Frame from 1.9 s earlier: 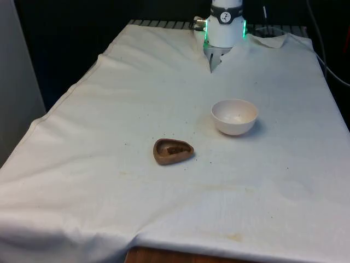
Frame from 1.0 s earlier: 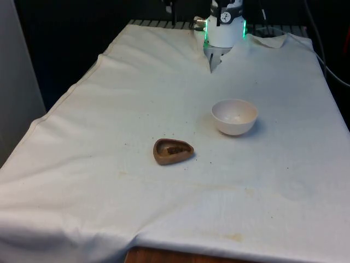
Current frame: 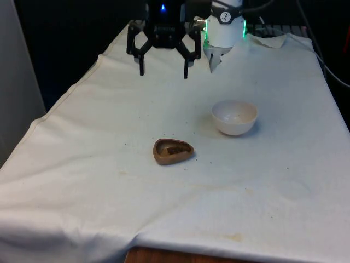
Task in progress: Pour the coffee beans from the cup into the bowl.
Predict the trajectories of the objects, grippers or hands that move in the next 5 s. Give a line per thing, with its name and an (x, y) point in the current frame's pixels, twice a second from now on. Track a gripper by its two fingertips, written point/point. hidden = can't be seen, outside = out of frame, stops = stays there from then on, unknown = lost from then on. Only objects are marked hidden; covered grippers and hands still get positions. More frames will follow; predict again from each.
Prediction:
brown wooden cup: (173, 152) (173, 152) (173, 152) (173, 152) (173, 152) (173, 152) (173, 152) (173, 152) (173, 152) (164, 149) (164, 147)
coffee beans: (176, 150) (176, 150) (176, 150) (176, 150) (176, 150) (176, 150) (176, 150) (176, 150) (176, 150) (166, 146) (165, 145)
black robot gripper: (142, 75)/(185, 78) (129, 103)/(172, 106) (126, 119)/(167, 120) (124, 133)/(165, 134) (124, 140)/(165, 140) (125, 144)/(165, 143) (126, 149)/(165, 147) (125, 155)/(165, 151) (124, 155)/(163, 151) (135, 158)/(154, 154) (138, 153)/(153, 150)

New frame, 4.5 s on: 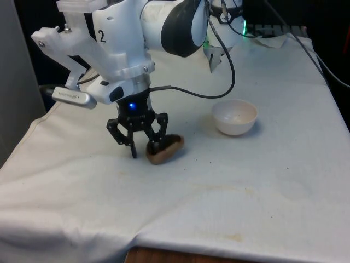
brown wooden cup: (164, 149) (164, 147) (164, 145) (165, 136) (167, 119) (169, 104) (172, 94) (176, 84) (180, 82) (186, 81) (194, 80)
coffee beans: (166, 146) (165, 145) (164, 144) (165, 136) (167, 119) (167, 109) hidden hidden hidden hidden hidden
black robot gripper: (135, 158)/(154, 154) (138, 153)/(153, 150) (141, 149)/(152, 146) (144, 139)/(153, 137) (145, 122)/(154, 120) (147, 107)/(156, 105) (151, 96)/(160, 95) (155, 85)/(164, 84) (160, 83)/(169, 82) (166, 81)/(176, 80) (175, 79)/(184, 79)

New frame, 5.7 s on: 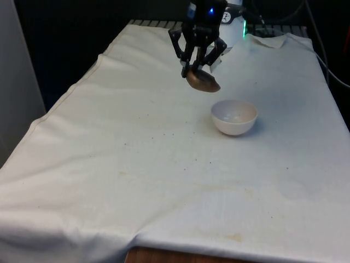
brown wooden cup: (202, 80) (203, 80) (204, 81) (206, 80) (207, 78) (211, 75) (217, 72) (224, 69) (231, 65) (236, 63) (235, 65)
black robot gripper: (183, 77)/(192, 77) (185, 75)/(194, 76) (187, 73)/(196, 76) (190, 71)/(198, 74) (193, 66)/(200, 70) (198, 60)/(205, 66) (206, 56)/(212, 62) (215, 51)/(220, 57) (224, 45)/(229, 52) (230, 43)/(234, 50) (230, 44)/(234, 52)

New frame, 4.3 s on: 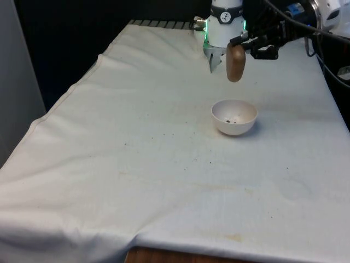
brown wooden cup: (236, 62) (236, 64) (235, 66) (235, 67) (238, 70) (240, 73) (236, 73) (239, 68) (241, 65) stops
black robot gripper: (230, 42)/(234, 49) (230, 44)/(234, 51) (230, 45)/(234, 53) (230, 47)/(235, 54) (234, 50)/(238, 57) (236, 54)/(240, 61) (234, 54)/(237, 61) (238, 50)/(241, 57) (241, 46)/(245, 54) (241, 45)/(244, 53) (241, 43)/(244, 51)

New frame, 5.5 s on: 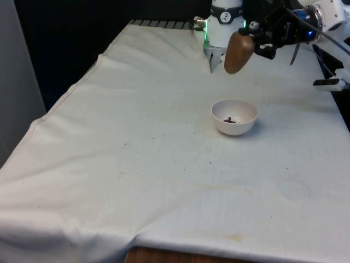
brown wooden cup: (239, 52) (233, 44) (221, 41) (214, 38) (211, 39) (213, 43) (215, 48) (212, 55) (205, 60) (197, 66) (188, 72)
black robot gripper: (238, 31)/(242, 39) (232, 22)/(235, 31) (219, 18)/(222, 27) (211, 14)/(214, 24) (208, 16)/(211, 25) (209, 22)/(212, 30) (210, 28)/(213, 36) (205, 35)/(209, 43) (197, 42)/(202, 49) (189, 49)/(194, 55) (178, 56)/(183, 61)

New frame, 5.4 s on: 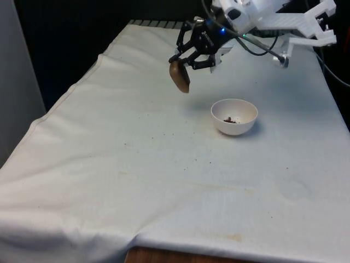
brown wooden cup: (180, 76) (171, 81) (170, 82) (174, 83) (178, 85) (182, 86) (177, 88) (170, 90) (169, 94) (168, 97) (167, 99)
black robot gripper: (169, 61)/(175, 66) (160, 67)/(166, 71) (157, 69)/(165, 73) (161, 71)/(168, 75) (165, 74)/(172, 77) (169, 75)/(176, 79) (164, 77)/(172, 81) (157, 79)/(166, 83) (156, 84)/(164, 88) (154, 88)/(163, 91) (153, 91)/(162, 93)

